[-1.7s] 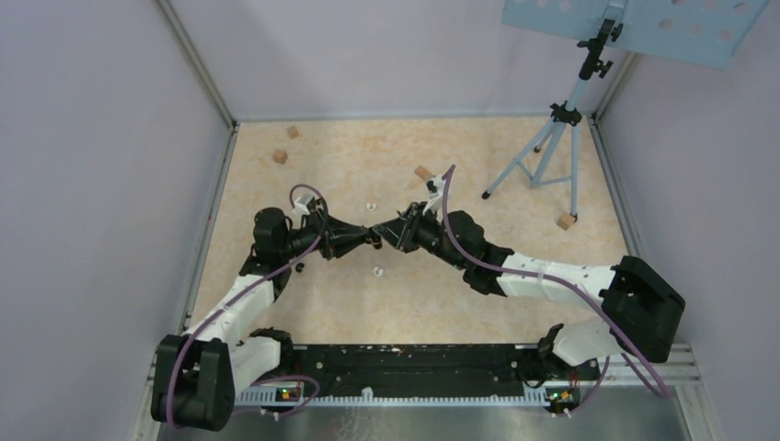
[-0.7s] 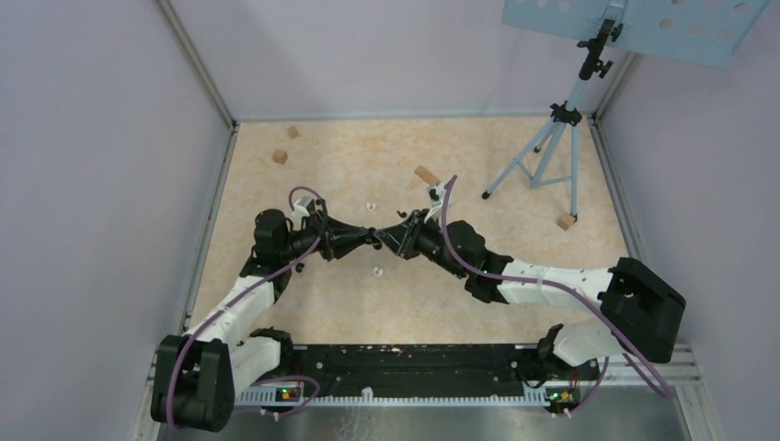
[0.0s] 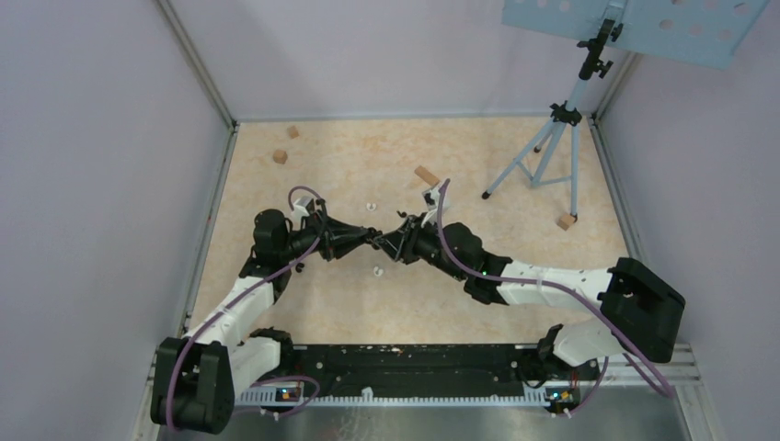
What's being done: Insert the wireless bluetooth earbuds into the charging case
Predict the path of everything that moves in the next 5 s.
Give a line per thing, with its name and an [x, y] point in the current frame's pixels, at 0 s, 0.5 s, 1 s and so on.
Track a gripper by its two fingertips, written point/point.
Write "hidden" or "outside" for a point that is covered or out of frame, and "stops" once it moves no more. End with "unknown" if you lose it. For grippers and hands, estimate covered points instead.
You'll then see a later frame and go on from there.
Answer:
robot's right gripper: [374, 239]/[381, 237] [373, 248]/[386, 245] [388, 238]/[394, 236] [381, 239]/[385, 237] [380, 238]/[380, 238] [376, 239]/[379, 239] [376, 240]/[386, 237] [384, 226]/[400, 227] [379, 232]/[392, 235] stops

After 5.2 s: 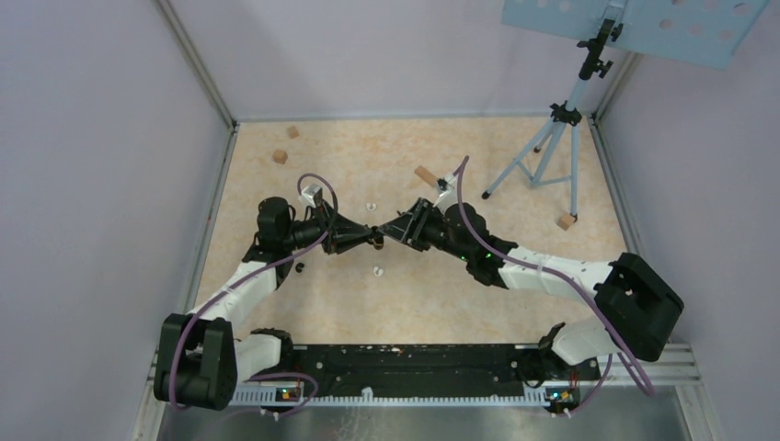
robot's left gripper: [370, 234]/[371, 230] [371, 234]/[371, 230] [370, 235]/[371, 231] [370, 230]/[371, 227] [369, 234]/[370, 231] [369, 234]/[370, 231] [369, 237]/[370, 233] [368, 239]/[369, 235] [367, 240]/[369, 236] [367, 241]/[369, 237] [367, 249]/[369, 246]
robot's right gripper: [380, 228]/[387, 231] [380, 228]/[384, 230] [384, 229]/[387, 230] [386, 228]/[390, 228] [386, 228]/[390, 228] [380, 233]/[383, 233] [376, 236]/[381, 235] [374, 238]/[379, 237] [373, 240]/[377, 239] stops

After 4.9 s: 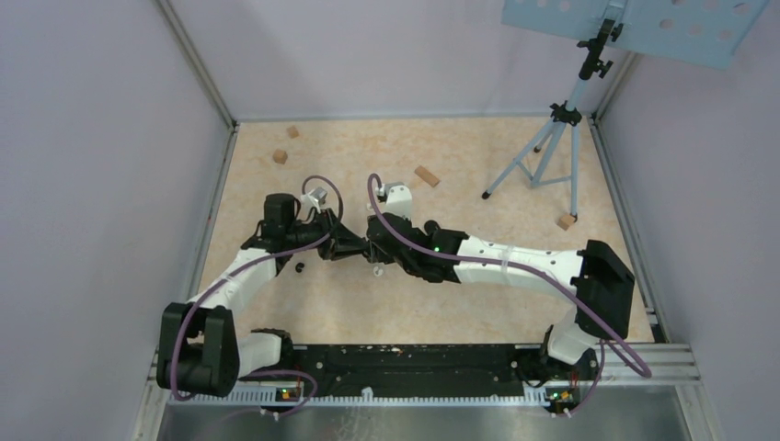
open black charging case: [370, 250] [372, 252] [373, 252] [370, 260] stops
black earbud: hidden hidden [402, 214] [402, 214] [402, 214] [408, 223] [424, 247] [443, 268] [444, 268] [445, 268] hidden
robot's left gripper: [367, 248]/[369, 245] [369, 251]/[370, 248] [369, 250]/[370, 247] [365, 259]/[367, 257] stops
robot's right gripper: [371, 244]/[386, 241] [368, 238]/[380, 235] [416, 217]/[425, 217] [400, 209]/[412, 209] [402, 214]/[412, 215] [404, 212]/[407, 212] [423, 240]/[427, 240] [446, 264]/[449, 263] [443, 257]/[455, 257] [444, 269]/[453, 274] [440, 262]/[448, 268]

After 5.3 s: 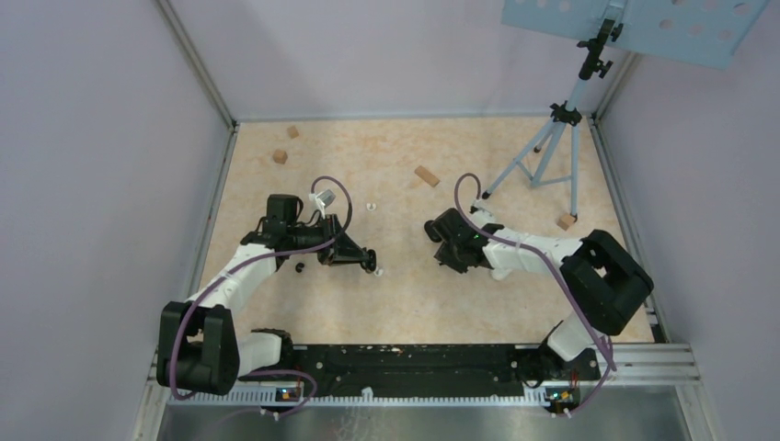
open black charging case: [370, 259] [372, 258] [372, 259] [371, 261] [370, 263] [370, 263] [370, 263] [374, 265] [382, 268] [389, 269] [392, 262]
robot's left gripper: [366, 258]/[368, 256] [367, 257]/[369, 254] [367, 257]/[369, 254] [367, 257]/[369, 255] [367, 260]/[369, 258] [367, 260]/[369, 258] [367, 260]/[369, 258] [367, 260]/[369, 258] [376, 268]/[378, 266] [386, 264]/[387, 262] [387, 259]/[388, 257]
robot's right gripper: [440, 258]/[448, 263] [442, 257]/[452, 260] [439, 258]/[448, 259] [436, 255]/[444, 256] [437, 258]/[447, 258] [432, 253]/[437, 253] [429, 256]/[439, 255] [431, 255]/[437, 254] [435, 253]/[437, 253] [413, 231]/[416, 230] [409, 233]/[411, 232]

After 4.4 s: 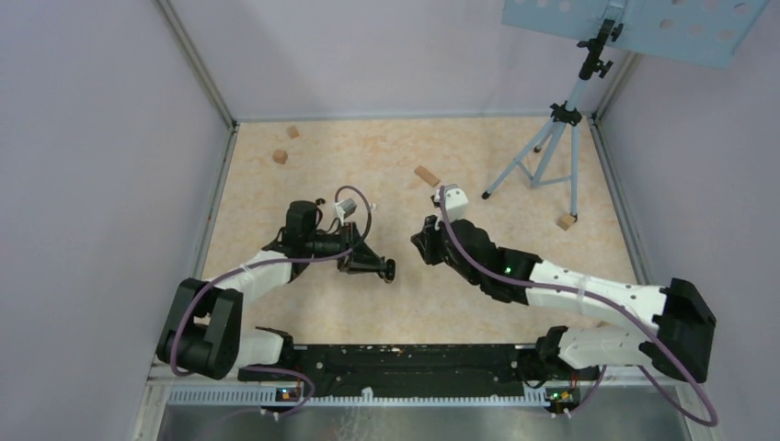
black earbud: hidden hidden [412, 245] [403, 243] [393, 248] [392, 249] [395, 248] [396, 249] [396, 252] stops
robot's left gripper: [385, 267]/[386, 265] [386, 258]/[387, 256] stops
robot's right gripper: [416, 236]/[418, 235] [410, 231]/[412, 230] [411, 243]/[414, 241] [400, 240]/[402, 238] [393, 245]/[394, 243] [391, 245]/[393, 243] [395, 245]/[397, 243] [398, 247]/[400, 244] [397, 251]/[399, 248] stops

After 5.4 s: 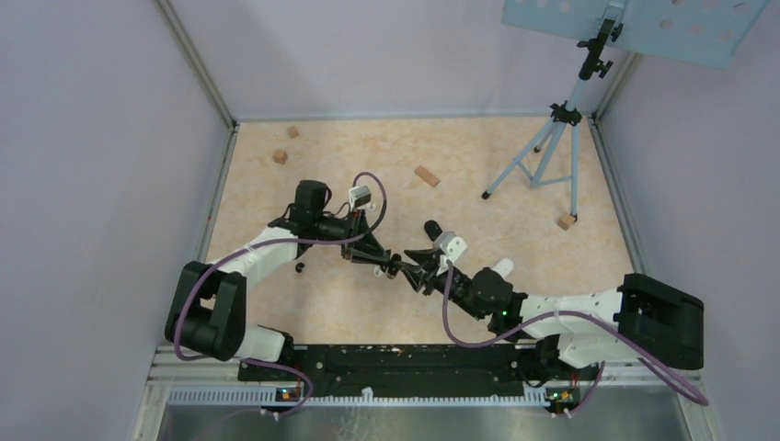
open black charging case: [394, 266] [391, 265] [386, 270] [380, 277] [377, 281] [378, 279] [378, 279] [378, 279] [385, 272] [392, 260] [394, 251]
black earbud: hidden hidden [424, 268] [424, 268] [424, 268] hidden hidden [416, 269] [414, 253] [406, 238] [400, 240]
robot's left gripper: [389, 260]/[390, 258] [389, 260]/[390, 257] [384, 267]/[386, 265] [376, 279]/[379, 278] [375, 279]/[378, 278] [376, 276]/[378, 275] [376, 275]/[379, 274] [376, 275]/[379, 274] [381, 271]/[384, 270] [388, 259]/[389, 257] [389, 249]/[389, 247]
robot's right gripper: [395, 260]/[403, 251] [398, 257]/[420, 238] [438, 262]/[467, 250] [431, 261]/[447, 246] [424, 266]/[429, 253] [419, 271]/[422, 261] [420, 270]/[423, 263] [419, 267]/[420, 265] [417, 249]/[418, 248] [406, 246]/[406, 246] [399, 241]/[400, 241]

